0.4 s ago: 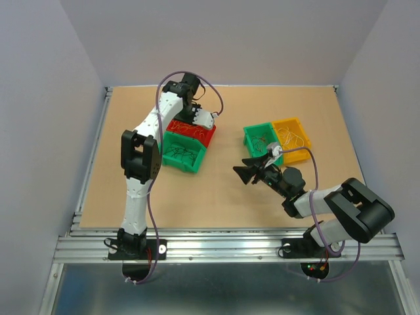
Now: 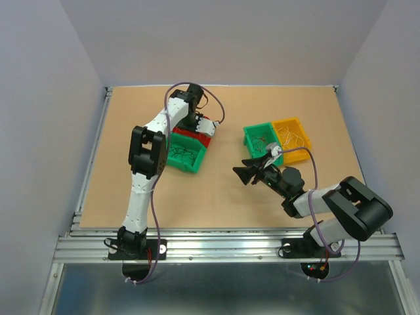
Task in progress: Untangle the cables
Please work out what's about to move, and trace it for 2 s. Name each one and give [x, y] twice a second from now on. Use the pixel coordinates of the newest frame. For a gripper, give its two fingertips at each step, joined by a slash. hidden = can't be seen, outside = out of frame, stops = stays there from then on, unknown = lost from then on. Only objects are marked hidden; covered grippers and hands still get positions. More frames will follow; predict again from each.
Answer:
robot's left gripper: [185, 126]/[183, 130] [188, 116]/[185, 124] [184, 111]/[184, 127] [172, 127]/[192, 141] [156, 137]/[181, 146]
robot's right gripper: [233, 166]/[241, 160] [234, 168]/[242, 161] [244, 166]/[258, 156] [267, 159]/[285, 155] [276, 158]/[294, 158]

